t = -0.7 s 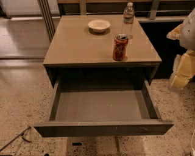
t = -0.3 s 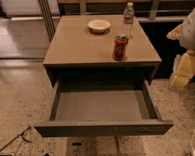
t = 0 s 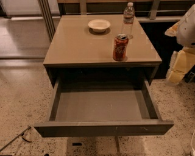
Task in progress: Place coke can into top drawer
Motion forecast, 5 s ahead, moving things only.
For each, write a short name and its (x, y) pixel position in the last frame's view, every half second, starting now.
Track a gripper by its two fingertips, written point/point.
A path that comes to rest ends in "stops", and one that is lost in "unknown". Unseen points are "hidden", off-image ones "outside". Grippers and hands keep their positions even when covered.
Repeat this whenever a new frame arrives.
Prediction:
red coke can: (120, 48) (120, 48) (120, 48) (120, 48) (120, 48) (120, 48) (120, 48) (119, 48) (120, 49) (123, 51) (125, 54)
white robot gripper with yellow fingers: (171, 83)/(166, 34) (161, 72)/(161, 27) (150, 65)/(154, 26) (140, 61)/(146, 26) (130, 56)/(138, 26) (123, 58)/(130, 30) (118, 58)/(123, 33) (114, 56)/(118, 35) (115, 55)/(119, 38) (118, 56)/(122, 39) (120, 59)/(124, 41)

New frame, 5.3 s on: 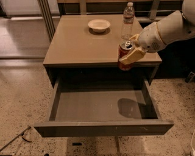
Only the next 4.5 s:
red coke can: (126, 55) (122, 64) (115, 77) (111, 90) (110, 97) (111, 98) (111, 98) (111, 99) stops
white robot gripper with yellow fingers: (120, 61)/(125, 43) (116, 68)/(121, 52) (108, 80)/(116, 67) (105, 92)/(112, 80) (104, 101)/(111, 88) (106, 103)/(111, 89) (106, 103)/(110, 90) (106, 103)/(109, 91) stops

